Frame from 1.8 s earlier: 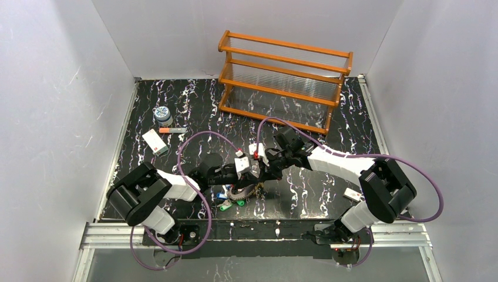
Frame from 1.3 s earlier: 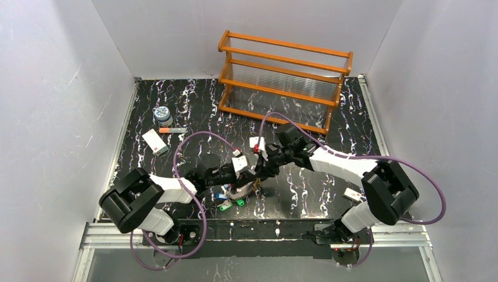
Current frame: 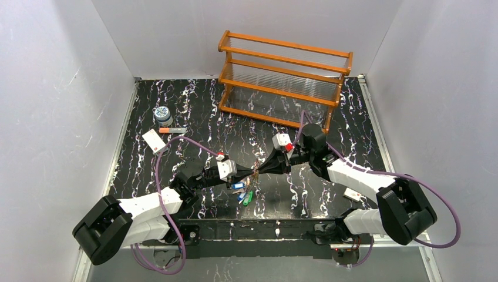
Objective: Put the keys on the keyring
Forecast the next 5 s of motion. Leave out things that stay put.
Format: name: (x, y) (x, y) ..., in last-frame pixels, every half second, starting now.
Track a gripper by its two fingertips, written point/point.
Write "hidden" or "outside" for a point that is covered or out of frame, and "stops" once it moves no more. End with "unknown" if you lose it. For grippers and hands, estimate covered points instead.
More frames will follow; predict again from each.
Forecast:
large keyring with tagged keys: (249, 184) (249, 183) (249, 183) (249, 182) (248, 185) (247, 187) (247, 188) (243, 195) (241, 195) (242, 193) (246, 183)
robot's left gripper: (254, 171)/(254, 171) (254, 171)/(254, 171) (255, 171)/(255, 171) (255, 170)/(255, 170) (255, 171)/(255, 171) (253, 165)/(254, 170) (251, 165)/(254, 173) (254, 177)/(255, 181) (255, 180)/(255, 180) (253, 174)/(253, 174) (250, 169)/(250, 169)
robot's right gripper: (259, 172)/(258, 169) (258, 171)/(258, 171) (258, 172)/(257, 168) (258, 173)/(257, 165) (255, 173)/(254, 169) (256, 170)/(256, 170) (260, 178)/(260, 178) (257, 181)/(257, 181) (254, 180)/(254, 180) (256, 178)/(256, 171) (256, 174)/(255, 166)

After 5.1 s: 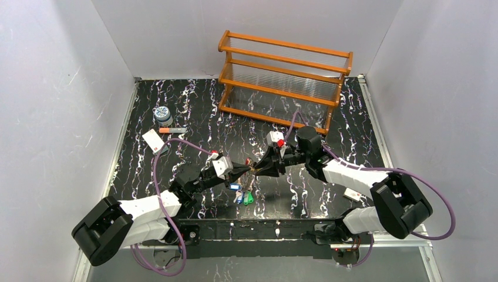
robot's left gripper: (250, 167)/(250, 167) (250, 167)/(250, 167) (251, 168)/(251, 168) (251, 167)/(251, 167) (251, 167)/(251, 167) (251, 167)/(251, 167) (250, 166)/(251, 168) (251, 164)/(253, 170) (256, 175)/(257, 178) (256, 177)/(256, 177) (253, 173)/(253, 173)

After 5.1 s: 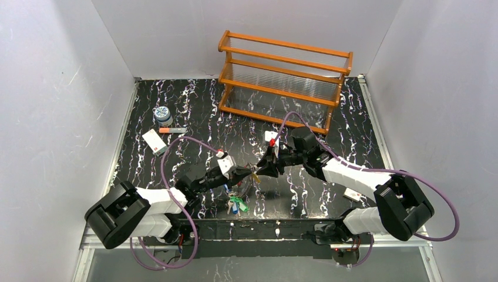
large keyring with tagged keys: (242, 188) (248, 181) (248, 181) (248, 179) (247, 177) (248, 174) stops
robot's left gripper: (252, 171)/(252, 171) (252, 168)/(252, 168) (251, 167)/(251, 167) (250, 165)/(250, 165) (248, 163)/(248, 163) (252, 148)/(255, 152) (212, 129)/(230, 135) (176, 141)/(197, 139) (175, 147)/(195, 146) stops
robot's right gripper: (256, 173)/(257, 165) (254, 168)/(254, 168) (253, 174)/(253, 169) (256, 173)/(258, 159) (257, 172)/(263, 151) (260, 168)/(267, 149) (278, 156)/(288, 143) (303, 145)/(320, 139) (310, 149)/(330, 145) (312, 144)/(332, 141) (317, 140)/(337, 140)

